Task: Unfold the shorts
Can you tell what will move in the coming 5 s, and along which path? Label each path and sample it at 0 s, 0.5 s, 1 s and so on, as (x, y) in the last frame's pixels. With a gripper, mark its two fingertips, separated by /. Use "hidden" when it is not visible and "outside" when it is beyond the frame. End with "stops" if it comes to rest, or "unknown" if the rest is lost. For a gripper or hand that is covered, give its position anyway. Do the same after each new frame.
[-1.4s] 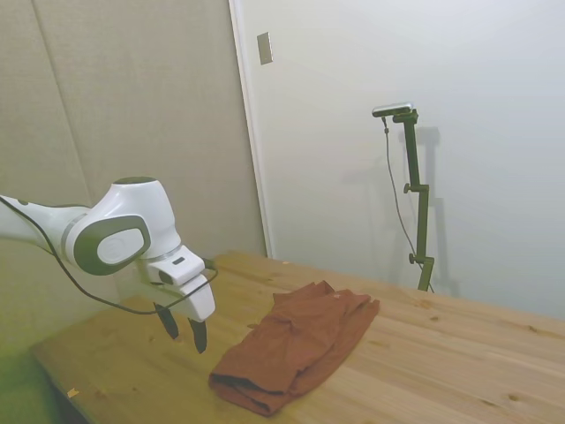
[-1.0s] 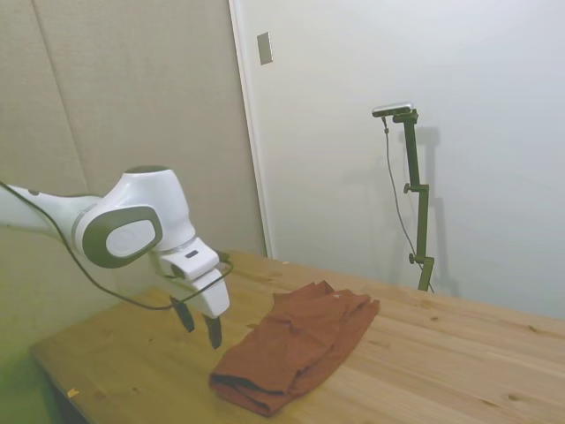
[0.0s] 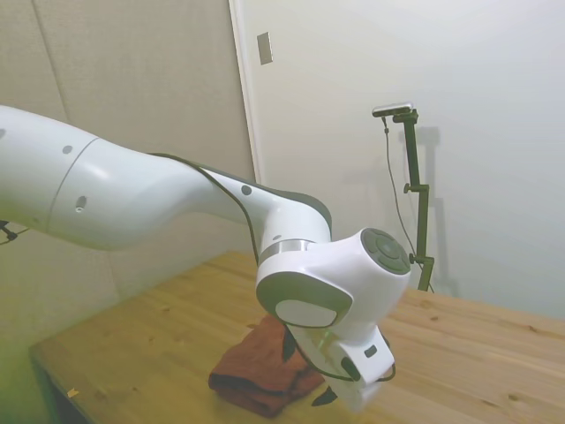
rust-brown shorts: (296, 345) (296, 345) (296, 345) (296, 345) (295, 345) (294, 345) (290, 346) (285, 345) (278, 344) stops
gripper: (315, 403)/(288, 363) (303, 388)/(277, 350) (293, 387)/(267, 351) (290, 385)/(267, 354) (283, 380)/(270, 362) (276, 370)/(275, 369) (256, 330)/(256, 330) (229, 319)/(229, 319) (198, 316)/(198, 316) (190, 321)/(181, 316) (284, 296)/(266, 285)

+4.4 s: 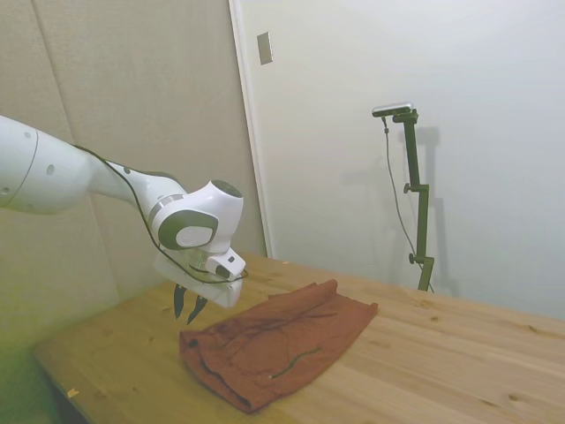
gripper: (188, 320)/(183, 317) (255, 297)/(237, 287) (340, 296)/(320, 275) (339, 299)/(324, 275) (335, 302)/(323, 282) (330, 291)/(324, 282) (324, 285)/(324, 285) (297, 261)/(297, 261) (273, 259)/(273, 259) (253, 264)/(252, 263) (273, 263)/(266, 257)

